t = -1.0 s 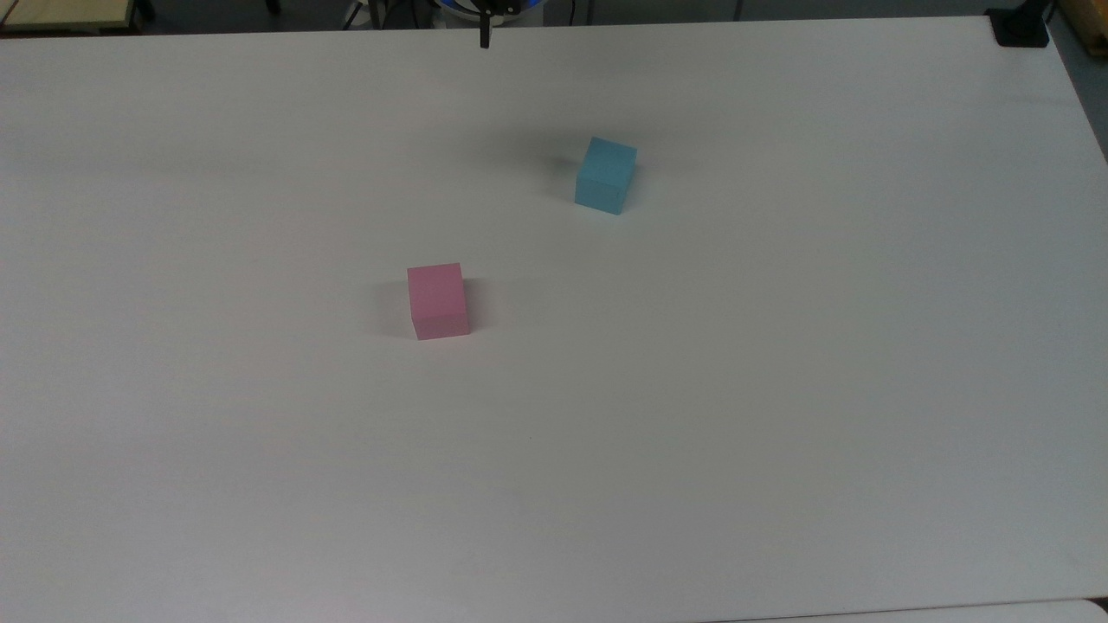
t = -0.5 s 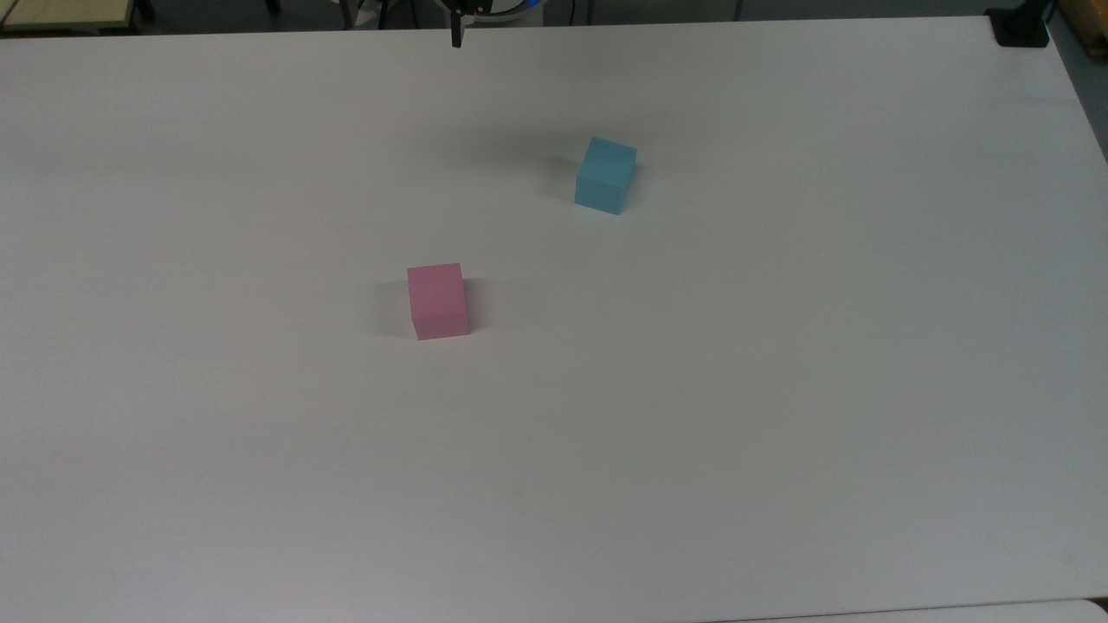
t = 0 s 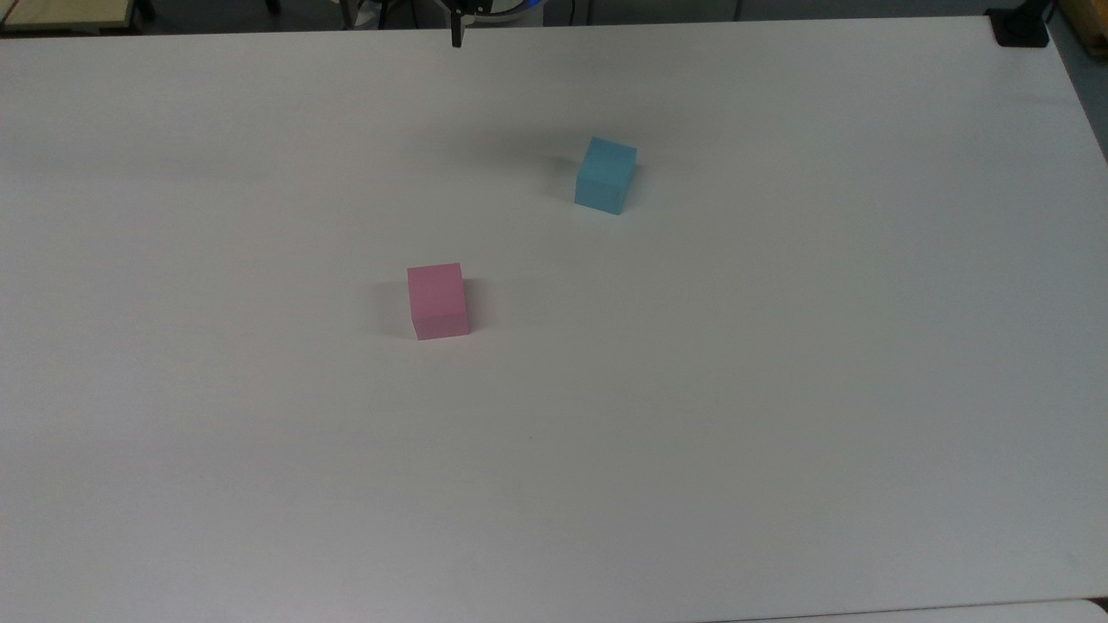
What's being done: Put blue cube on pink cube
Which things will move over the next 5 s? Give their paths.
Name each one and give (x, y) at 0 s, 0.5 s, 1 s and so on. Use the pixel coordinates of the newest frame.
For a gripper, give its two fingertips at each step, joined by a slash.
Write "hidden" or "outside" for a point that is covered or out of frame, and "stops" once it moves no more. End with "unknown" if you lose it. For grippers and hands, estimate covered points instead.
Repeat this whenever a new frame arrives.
blue cube: (606, 175) (606, 175) (606, 175) (606, 175) (606, 175) (606, 175) (606, 175) (606, 175) (606, 175) (600, 176) (558, 153)
gripper: (357, 23)/(453, 39) (359, 23)/(455, 39) (382, 27)/(479, 40) (528, 37)/(619, 44) (562, 48)/(649, 64) (550, 114)/(628, 132) (560, 140)/(632, 155) (566, 163)/(634, 175) (585, 183)/(634, 192) (587, 186)/(628, 193) (542, 145)/(590, 149)

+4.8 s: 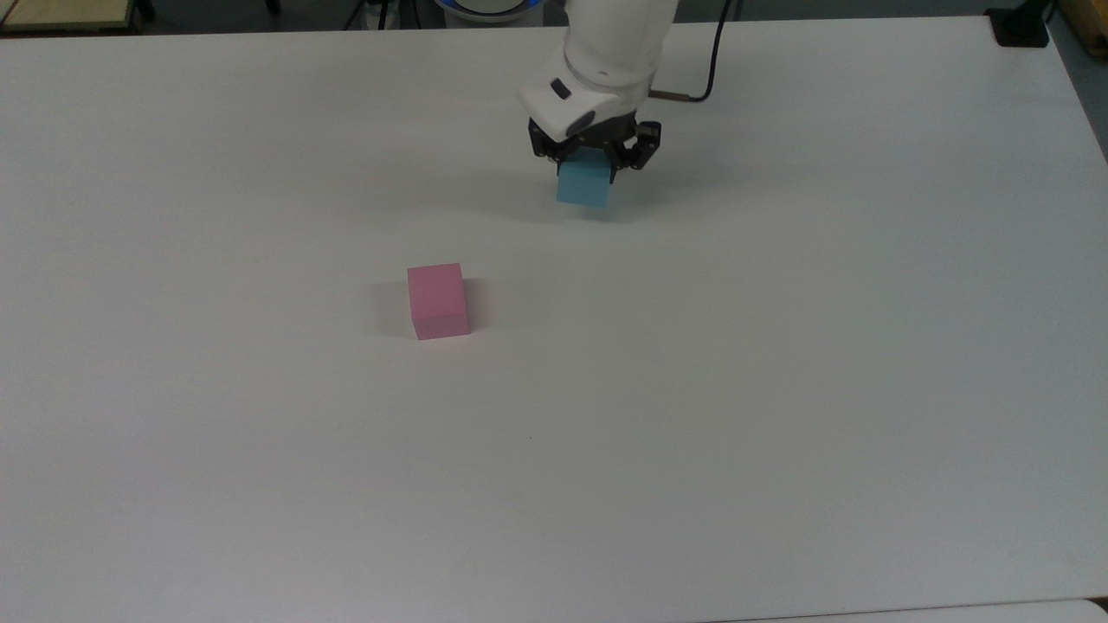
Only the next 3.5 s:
blue cube: (585, 170) (520, 135) (464, 197) (447, 254) (425, 283) stops
gripper: (566, 175)/(610, 181) (495, 135)/(546, 137) (439, 199)/(491, 200) (427, 262)/(477, 264) (403, 290)/(452, 293) (382, 289)/(460, 294) (366, 226)/(455, 232) (375, 93)/(468, 100)

